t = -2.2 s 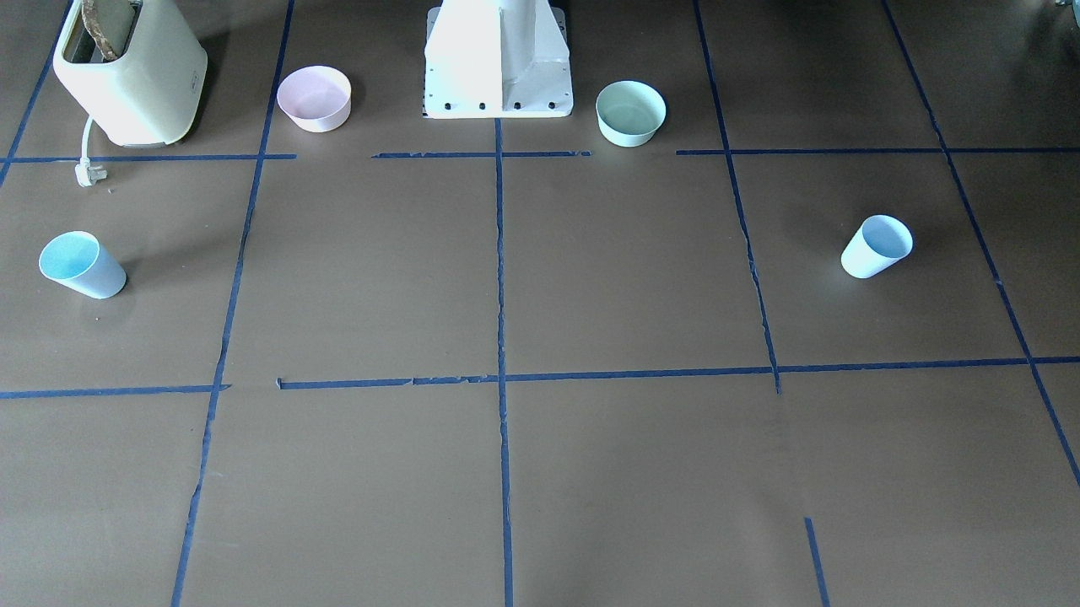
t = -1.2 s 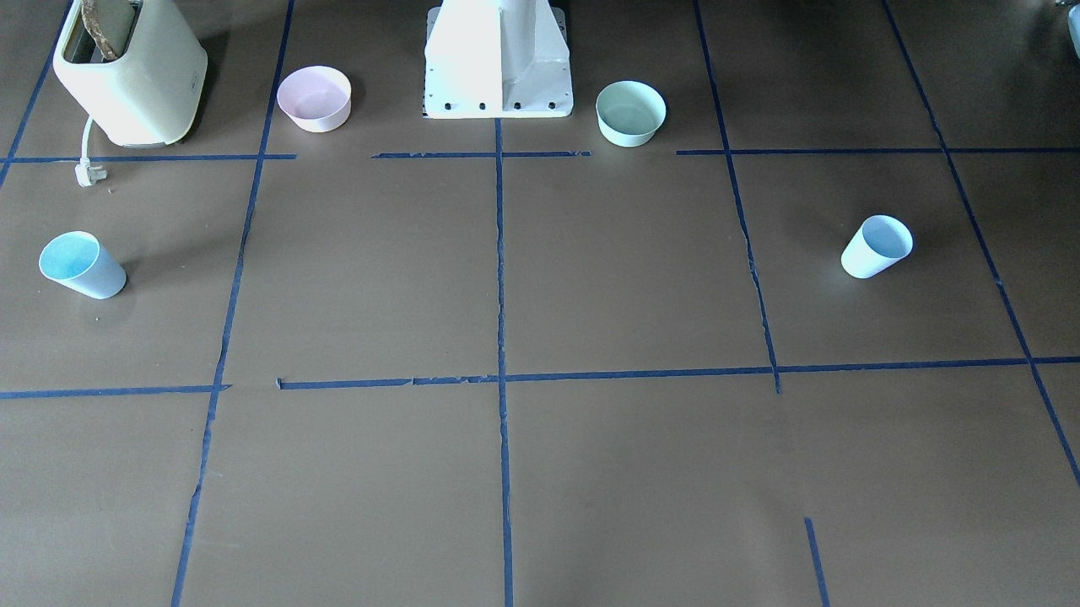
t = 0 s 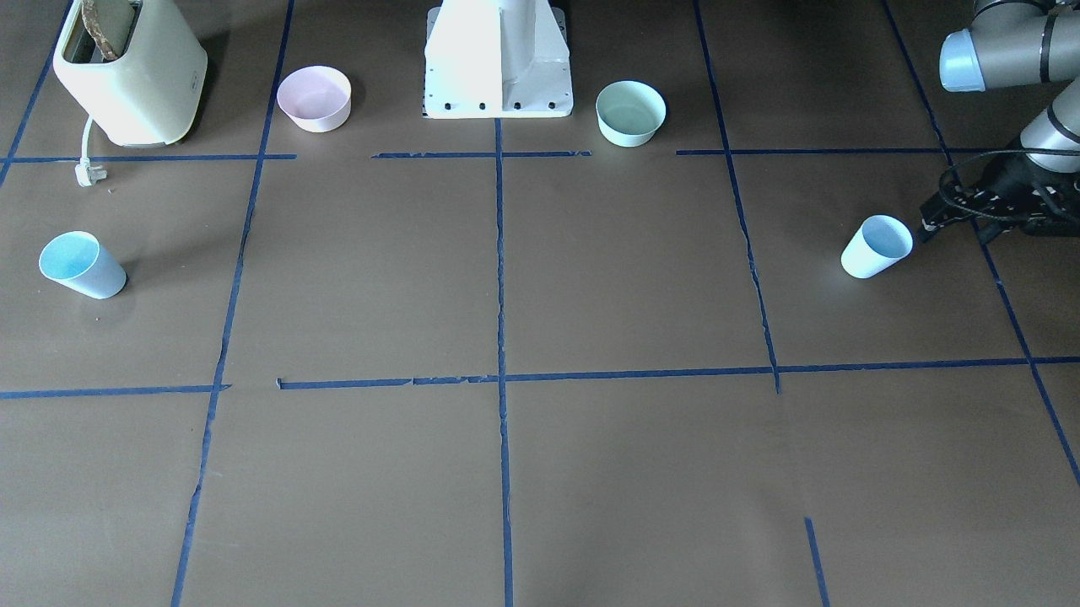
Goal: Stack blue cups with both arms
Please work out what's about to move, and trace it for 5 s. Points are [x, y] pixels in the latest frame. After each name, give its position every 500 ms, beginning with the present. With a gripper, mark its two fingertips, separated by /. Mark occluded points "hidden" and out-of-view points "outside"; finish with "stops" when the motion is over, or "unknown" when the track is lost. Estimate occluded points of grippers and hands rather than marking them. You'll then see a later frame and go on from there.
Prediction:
light blue cup: [876, 246] [876, 246] [864, 246] [845, 245] [813, 246] [671, 256] [555, 258] [499, 253] stops
robot's left gripper: [981, 246]/[925, 245] [938, 246]/[884, 247] [911, 250]/[879, 252] [883, 253]/[881, 253] [813, 265]/[811, 265] [629, 271]/[627, 271] [525, 269]/[523, 269] [514, 264]/[511, 265] [528, 260]/[489, 263] [596, 246]/[533, 248] [789, 254]/[721, 244]

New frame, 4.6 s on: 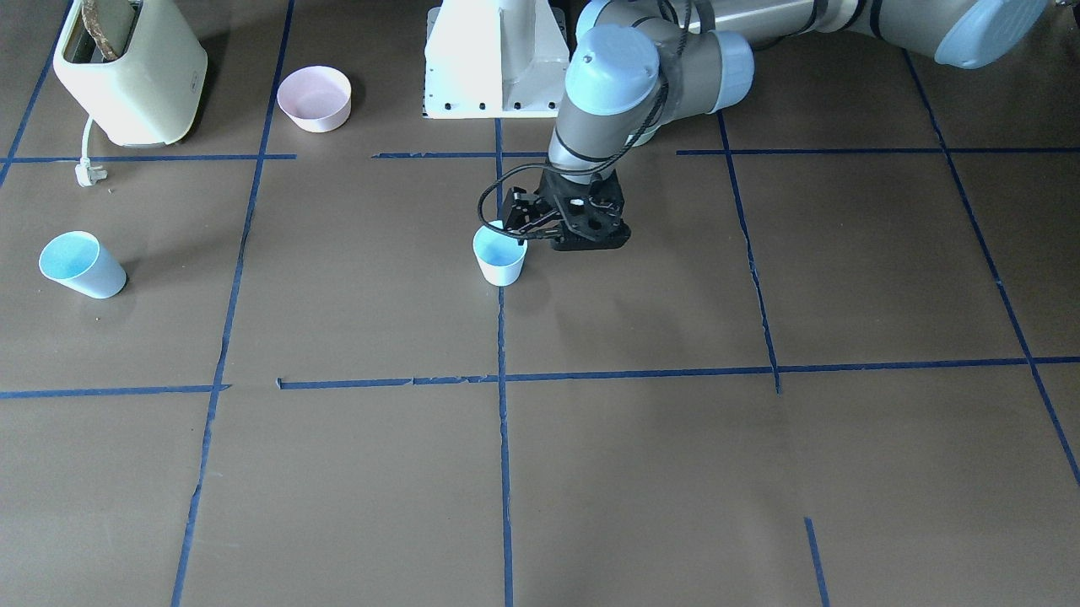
light blue cup: [83, 265] [83, 265] [83, 265] [83, 265] [83, 265] [83, 265] [83, 265] [83, 265] [83, 265] [84, 265] [114, 267]
robot's left gripper: [620, 244]/[556, 244] [835, 257]/[766, 245] outside/[1031, 219] outside outside stops
robot's right gripper: outside outside outside outside outside [32, 243]/outside [48, 253]/outside [66, 256]/[3, 263] [83, 265]/[34, 271] [71, 274]/[61, 275] [80, 274]/[77, 275]

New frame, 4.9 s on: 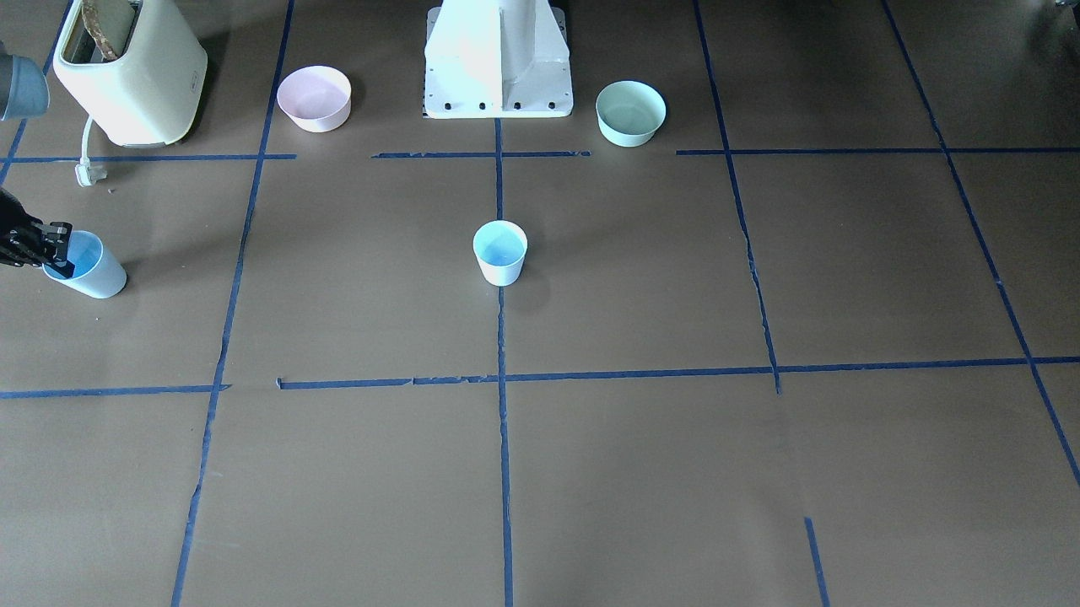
light blue cup: [84, 265] [192, 272] [294, 269] [386, 245] [477, 221] [495, 225] [497, 235] [499, 244] stops
robot's right gripper: [72, 273]/[69, 274] [143, 291]/[141, 291] [319, 267]/[316, 267] [450, 225]/[447, 224] [468, 220]/[466, 220] [483, 225]/[470, 222] [493, 234]/[437, 224] [360, 284]/[291, 281] [121, 292]/[45, 304] outside outside

